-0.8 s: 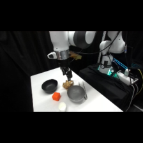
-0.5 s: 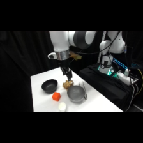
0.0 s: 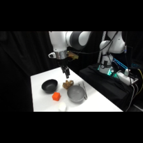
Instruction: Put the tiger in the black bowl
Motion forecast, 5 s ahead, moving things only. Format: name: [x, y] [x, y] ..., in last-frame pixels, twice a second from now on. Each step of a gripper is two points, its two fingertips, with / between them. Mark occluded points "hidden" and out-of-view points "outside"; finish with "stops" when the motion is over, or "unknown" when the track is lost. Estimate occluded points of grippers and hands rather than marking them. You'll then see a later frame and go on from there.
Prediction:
plush tiger toy: [68, 85] [68, 85] [68, 85] [68, 85] [68, 85] [67, 84] [67, 82] [65, 78] [61, 75] [56, 77] [51, 80]
gripper: [64, 72]/[67, 78] [65, 71]/[68, 76] [67, 75]/[70, 79] [67, 79]/[69, 84] [66, 83]/[68, 87] [66, 84]/[67, 85] [67, 82]/[67, 83] [65, 78]/[65, 78] [60, 74]/[60, 75] [55, 75]/[55, 76] [51, 80]/[51, 80]

